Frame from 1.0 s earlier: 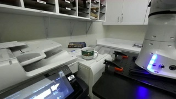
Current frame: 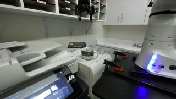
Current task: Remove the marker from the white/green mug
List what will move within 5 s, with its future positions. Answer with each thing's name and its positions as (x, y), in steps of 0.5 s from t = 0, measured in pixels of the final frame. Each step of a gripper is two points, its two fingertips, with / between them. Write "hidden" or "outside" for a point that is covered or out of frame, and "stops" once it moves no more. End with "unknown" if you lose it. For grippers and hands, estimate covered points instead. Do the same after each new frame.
marker with red cap: (87, 54) (87, 54) (87, 54) (87, 54) (87, 54) (86, 52) (84, 45) (85, 38) (87, 40) (85, 45) hidden
gripper: (90, 21)/(80, 21) (97, 35)/(87, 37) (96, 45)/(88, 45) (91, 49)/(85, 49) (89, 51)/(86, 52) (87, 51)/(85, 51) (85, 43)/(82, 43) (86, 36)/(83, 36) (87, 40)/(85, 40) (84, 44)/(83, 44) (83, 48)/(81, 48)

